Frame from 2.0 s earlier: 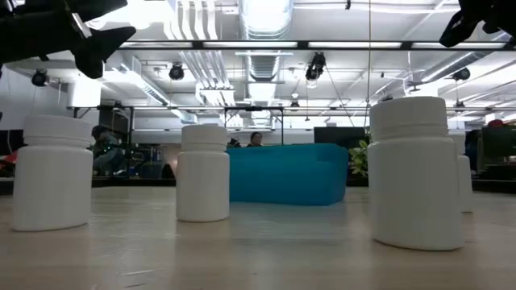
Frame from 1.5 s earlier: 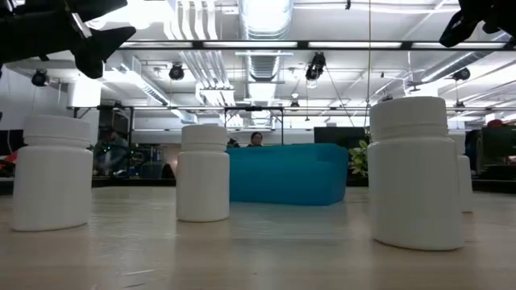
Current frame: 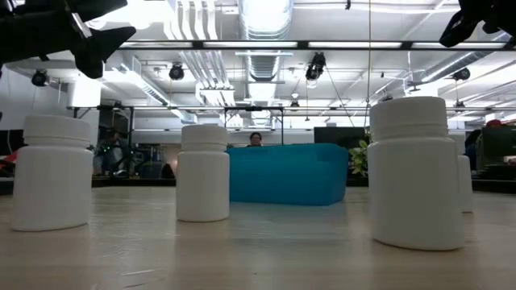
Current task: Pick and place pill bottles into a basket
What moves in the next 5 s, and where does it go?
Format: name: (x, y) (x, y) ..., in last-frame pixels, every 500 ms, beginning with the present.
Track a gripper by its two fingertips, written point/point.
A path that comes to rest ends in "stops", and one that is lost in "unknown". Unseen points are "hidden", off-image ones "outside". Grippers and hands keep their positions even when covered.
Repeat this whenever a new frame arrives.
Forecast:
robot's left gripper: (135, 35)/(129, 12) (135, 35)/(129, 12) (135, 35)/(129, 12) (135, 34)/(128, 11) (126, 14)/outside outside outside outside outside stops

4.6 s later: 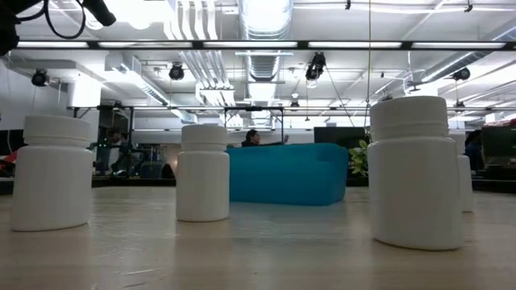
robot's right gripper: outside outside outside/(387, 4) (439, 24)/(383, 58) (465, 64)/(400, 94) (469, 101)/(401, 122) (472, 140)/(406, 153) (475, 154)/(409, 164) (474, 166)/(410, 173) (469, 168)/(407, 173) (453, 169)/(424, 172)

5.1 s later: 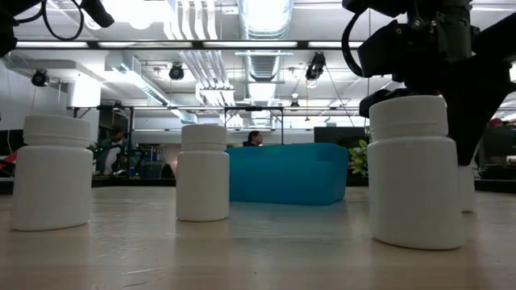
white pill bottle: (451, 172) (441, 132) (348, 85) (323, 108) (313, 136) (316, 150) hidden hidden hidden hidden hidden
robot's right gripper: (456, 168)/(427, 172) (425, 120)/(406, 129) (339, 76)/(331, 83) (313, 101)/(308, 106) (303, 127)/(298, 130) (306, 142)/(301, 143) (317, 152)/(310, 154) (319, 154)/(311, 155) (306, 116)/(300, 120) (249, 19)/(248, 28) outside

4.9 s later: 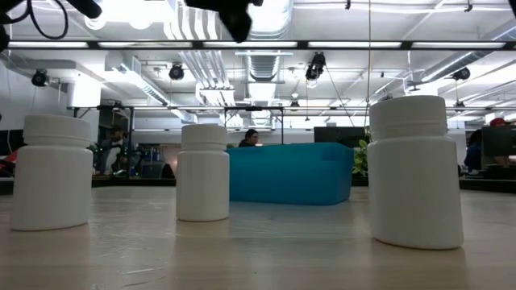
robot's right gripper: outside outside (96, 3)/(96, 3) (80, 5)/(80, 5) outside outside outside outside outside outside outside

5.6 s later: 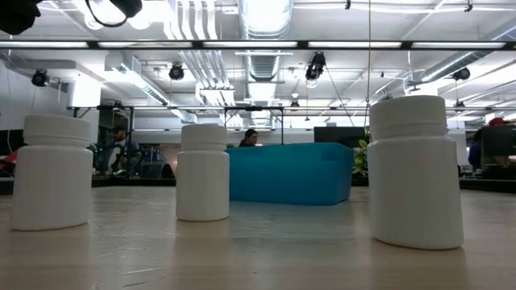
white pill bottle: (414, 174) (414, 174) (414, 174) (414, 174) (414, 174) (414, 174) (414, 174) (414, 174) (414, 174) (408, 165) (382, 118)
robot's right gripper: outside outside outside/(365, 38) (439, 9)/(350, 59) (443, 52)/(358, 88) (434, 74)/(351, 105) (430, 101)/(345, 127) (440, 142)/(351, 162) (449, 153)/(362, 170) (433, 158)/(375, 170) (411, 118)/(364, 136)

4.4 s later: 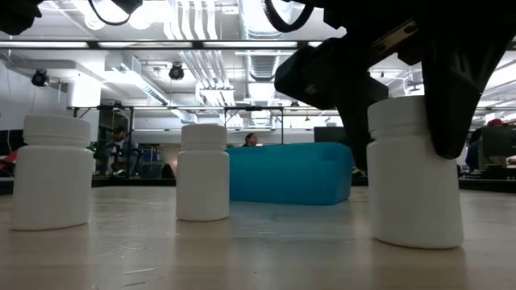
white pill bottle: (414, 174) (388, 127) (365, 105) (345, 100) (324, 94) (314, 104) (312, 123) (311, 147) (309, 156) (310, 160) (314, 170)
robot's right gripper: (435, 158)/(373, 170) (423, 139)/(371, 154) (330, 40)/(312, 61) (315, 54)/(305, 67) (315, 72)/(302, 80) (320, 97)/(305, 103) (319, 116)/(305, 123) (312, 140)/(298, 145) (307, 150)/(294, 154) (308, 154)/(295, 158) (318, 165)/(303, 169)

